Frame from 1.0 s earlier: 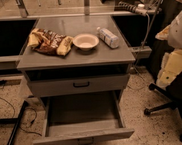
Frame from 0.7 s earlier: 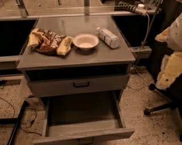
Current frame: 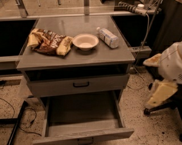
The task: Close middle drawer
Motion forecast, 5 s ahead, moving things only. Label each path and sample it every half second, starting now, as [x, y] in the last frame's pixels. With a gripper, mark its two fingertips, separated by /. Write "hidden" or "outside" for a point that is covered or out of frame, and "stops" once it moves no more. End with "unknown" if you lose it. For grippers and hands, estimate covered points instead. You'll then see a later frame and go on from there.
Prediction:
robot gripper: [144, 63]/[148, 105] [137, 84]/[140, 107] [130, 105]/[131, 109] [129, 108]/[130, 112] [126, 112]/[128, 116] [126, 113]/[127, 117] [126, 112]/[128, 116] [122, 122]/[123, 125] [117, 131]/[118, 134] [113, 135]/[114, 138] [111, 137]/[111, 140]

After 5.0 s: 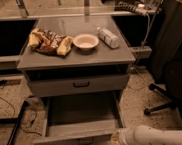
gray wooden drawer with black handle: [84, 119] [84, 119] [84, 119] [83, 116] [83, 109] [82, 104] [82, 100] [81, 99] stops
robot gripper: [111, 137]/[111, 140] [112, 136]/[112, 140] [112, 136]/[112, 140] [113, 131]/[114, 144] [110, 122]/[108, 138] [106, 114]/[104, 125] [103, 106]/[103, 109] [103, 103]/[103, 107] [103, 105]/[103, 108] [107, 109]/[105, 118] [109, 103]/[104, 127]

